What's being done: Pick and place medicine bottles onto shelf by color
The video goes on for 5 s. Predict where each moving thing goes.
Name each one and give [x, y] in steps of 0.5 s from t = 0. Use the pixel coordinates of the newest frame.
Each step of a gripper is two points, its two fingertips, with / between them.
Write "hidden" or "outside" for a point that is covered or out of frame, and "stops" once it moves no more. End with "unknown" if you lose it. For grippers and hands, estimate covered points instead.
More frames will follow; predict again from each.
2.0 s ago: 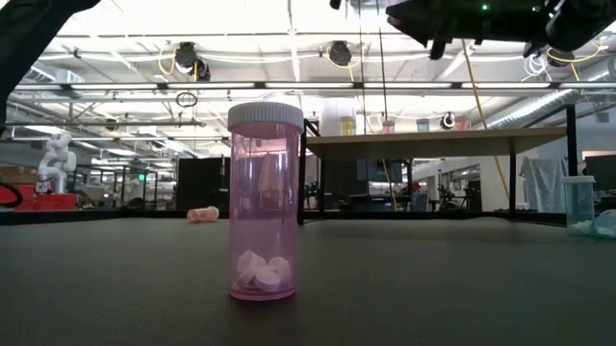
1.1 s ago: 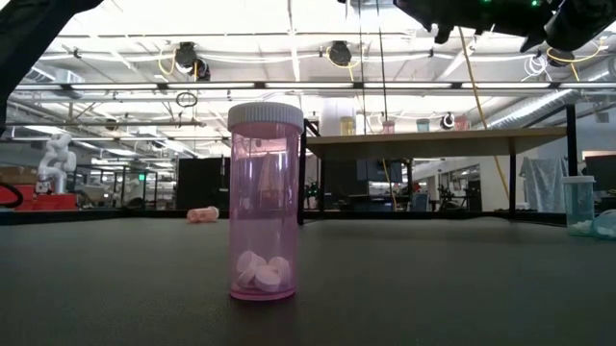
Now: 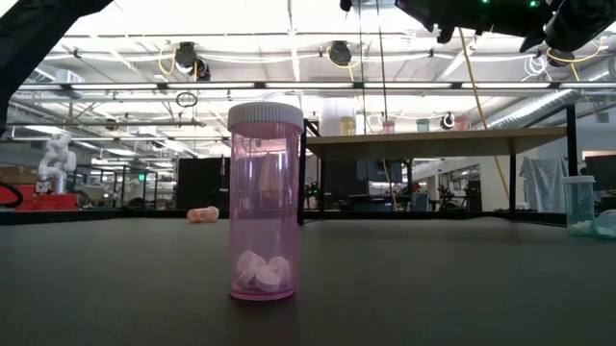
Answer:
pink pill bottle: hidden hidden hidden [385, 58] [390, 99] [389, 113] [385, 109] [390, 115] [390, 114] [387, 104] [386, 94]
robot's left gripper: outside outside outside [392, 49]/[399, 43] [388, 94]/[394, 90] [389, 103]/[396, 100] [388, 95]/[394, 92] [399, 107]/[406, 103] [394, 108]/[402, 105] [391, 106]/[398, 102] [390, 84]/[397, 80]
robot's right gripper: outside/[398, 2] [394, 2]/[396, 8] [390, 42]/[397, 57] [436, 23]/[445, 39] [443, 25]/[452, 42] stops

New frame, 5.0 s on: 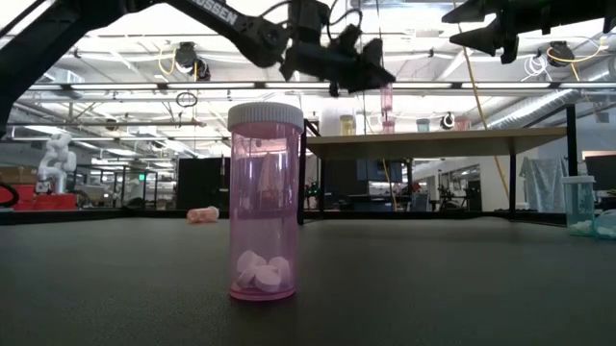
pink pill bottle: [386, 94] [399, 105] [404, 113] [396, 116] [393, 114] [397, 106] [399, 102] [392, 113] [385, 116] stops
robot's left gripper: [390, 84]/[397, 80] [408, 77]/[416, 71] [400, 103]/[409, 99] [390, 108]/[399, 104] [393, 106]/[401, 103] [392, 85]/[400, 80] [400, 96]/[409, 92] [395, 104]/[404, 100] [385, 107]/[394, 103] [390, 104]/[399, 99] [389, 109]/[398, 104]

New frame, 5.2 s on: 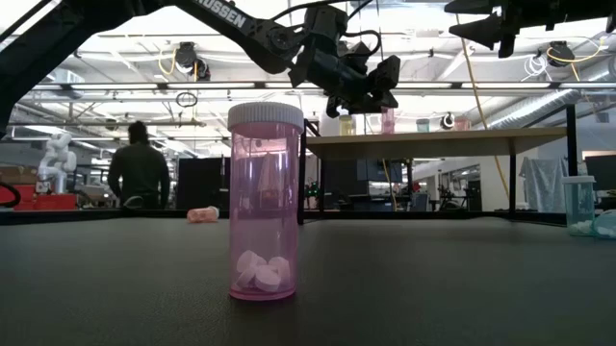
robot's left gripper: [389, 111]/[398, 107] [386, 112]/[395, 108] [393, 102]/[402, 97] [395, 110]/[404, 107] [389, 113]/[398, 109] [390, 112]/[398, 109] [386, 115]/[400, 109] [386, 72]/[401, 62] [334, 56]/[348, 48] [313, 99]/[326, 95] [316, 99]/[325, 94]
robot's right gripper: [445, 11]/[449, 31] [445, 10]/[449, 30] [445, 9]/[448, 29] [445, 9]/[448, 29] [445, 9]/[448, 30] [445, 9]/[448, 30] [445, 9]/[448, 30] [441, 38]/[445, 56] [414, 102]/[418, 108] [404, 104]/[404, 104] [394, 113]/[394, 113]

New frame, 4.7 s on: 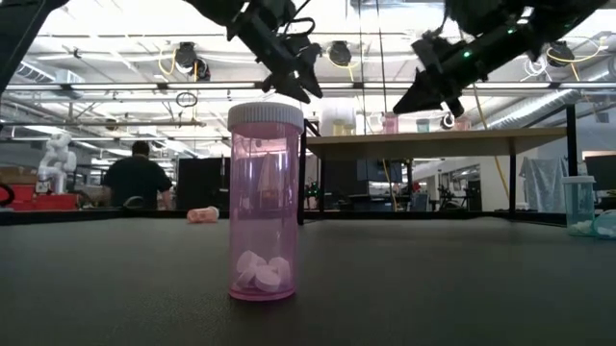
robot's left gripper: [312, 102]/[323, 97] [326, 119]/[334, 116] [328, 125]/[334, 122] [328, 125]/[334, 122] [334, 123]/[339, 119] [335, 124]/[341, 120] [338, 127]/[345, 123] [342, 125]/[348, 121] [341, 127]/[348, 122] [335, 130]/[342, 125] [321, 92]/[328, 87]
robot's right gripper: [396, 110]/[396, 110] [397, 110]/[397, 111] [401, 114]/[401, 114] [401, 132]/[401, 132] [396, 137]/[396, 137] [398, 120]/[398, 121] [401, 116]/[401, 116] [401, 116]/[401, 116] [401, 116]/[401, 116] [394, 118]/[394, 118] [382, 132]/[383, 132]

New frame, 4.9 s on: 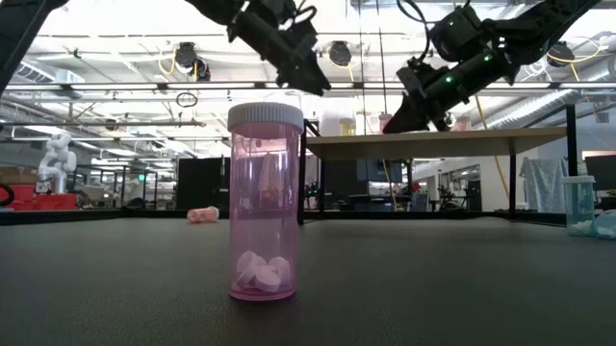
robot's left gripper: [324, 96]/[330, 91] [318, 91]/[325, 86] [318, 92]/[325, 87] [277, 98]/[288, 91] [241, 120]/[255, 113] [227, 136]/[245, 131] [245, 122]/[266, 116] [324, 54]/[343, 33] [435, 60]/[463, 27] [562, 98]/[614, 68] [586, 194]/outside
robot's right gripper: [385, 129]/[385, 129] [385, 132]/[385, 132] [387, 130]/[387, 130] [397, 61]/[399, 65] [412, 17]/[415, 32] outside [445, 42]/[444, 51] [467, 39]/[463, 55] [541, 79]/[551, 92] [587, 82]/[597, 95] [614, 79]/outside

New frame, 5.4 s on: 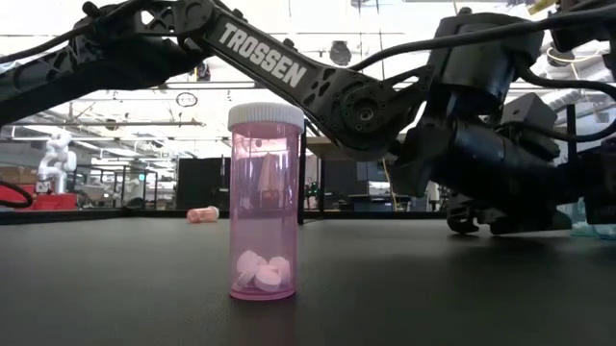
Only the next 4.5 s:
teal pill bottle: [607, 225] [607, 225] hidden hidden hidden hidden hidden [574, 61] hidden hidden
robot's left gripper: [570, 222]/outside [562, 239]/outside [562, 238]/[592, 239] [553, 228]/outside [569, 236]/[603, 240] [599, 236]/outside [588, 142]/[612, 137] [503, 15]/[517, 1] outside outside
robot's right gripper: outside outside outside outside outside outside [610, 55]/[613, 73] outside outside outside

